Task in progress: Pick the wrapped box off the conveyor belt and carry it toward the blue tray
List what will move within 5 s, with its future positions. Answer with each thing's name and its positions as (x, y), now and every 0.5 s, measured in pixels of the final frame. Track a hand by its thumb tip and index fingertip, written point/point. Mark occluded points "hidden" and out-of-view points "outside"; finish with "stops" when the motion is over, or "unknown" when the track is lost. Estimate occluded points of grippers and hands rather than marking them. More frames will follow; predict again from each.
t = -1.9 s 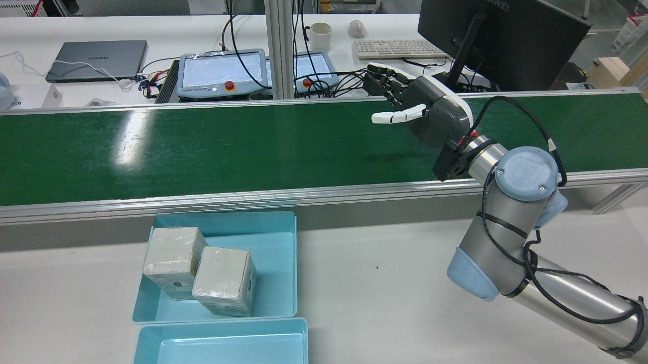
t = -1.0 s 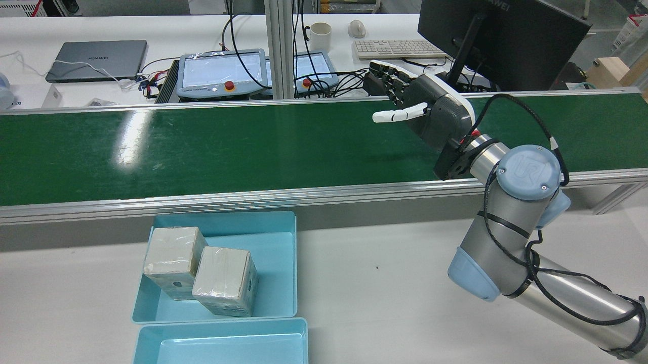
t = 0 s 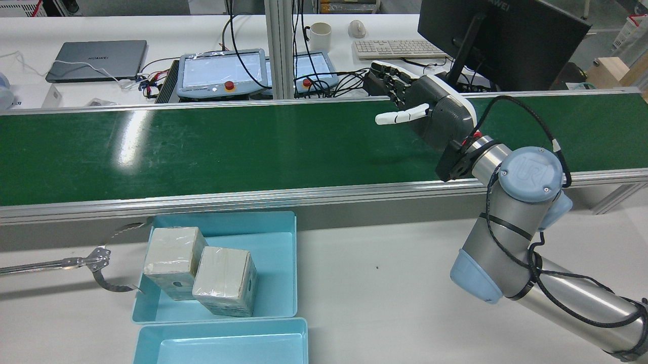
plastic-wrapped white box: (176, 262) (80, 241) hidden (1, 145) (5, 144) (11, 138) (17, 127) (31, 122) (42, 121) (51, 119) (71, 118)
plastic-wrapped white box: (225, 281) (225, 281) (225, 281) (225, 281) (188, 275) hidden hidden hidden hidden hidden hidden
metal grabber tool: (83, 263) (26, 270) (34, 287) (97, 282) (102, 278) hidden hidden hidden hidden hidden hidden
five-fingered robot hand: (377, 119)/(373, 64) (383, 121)/(378, 68) (394, 124)/(389, 72) (399, 124)/(394, 72) (405, 120)/(399, 69) (406, 115)/(398, 65) (401, 114)/(390, 63) (394, 115)/(384, 62) stops

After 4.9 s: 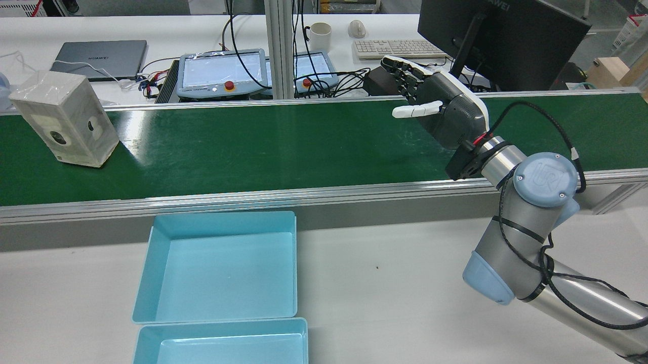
plastic-wrapped white box: (65, 118) (94, 117) (110, 116) (125, 115) (149, 115) (164, 114) (184, 113) (206, 112) (226, 111) (243, 111) (261, 110)
five-fingered robot hand: (393, 113)/(384, 59) (392, 115)/(383, 61) (390, 118)/(381, 64) (389, 120)/(379, 67) (388, 122)/(381, 72) stops

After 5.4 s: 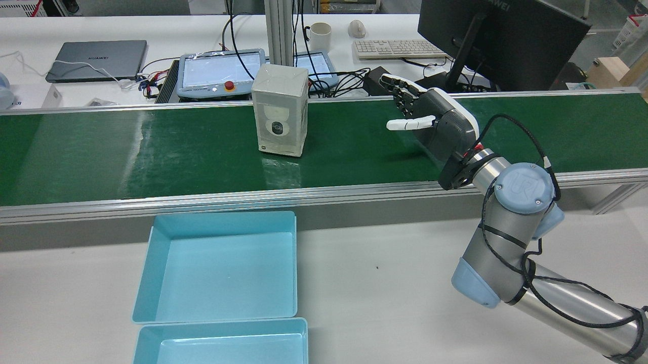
plastic-wrapped white box: (280, 109) (305, 108) (317, 108) (331, 108) (347, 107) (369, 106) (391, 106) (391, 96) (376, 88) (308, 124) (230, 176)
five-fingered robot hand: (388, 125)/(383, 77) (388, 122)/(384, 76) (389, 120)/(385, 75) (388, 122)/(384, 77) (387, 125)/(383, 79) (386, 125)/(383, 80) (386, 125)/(388, 83) (385, 105)/(390, 68) (374, 90)/(379, 54) (306, 126)/(312, 86) (226, 180)/(232, 135)

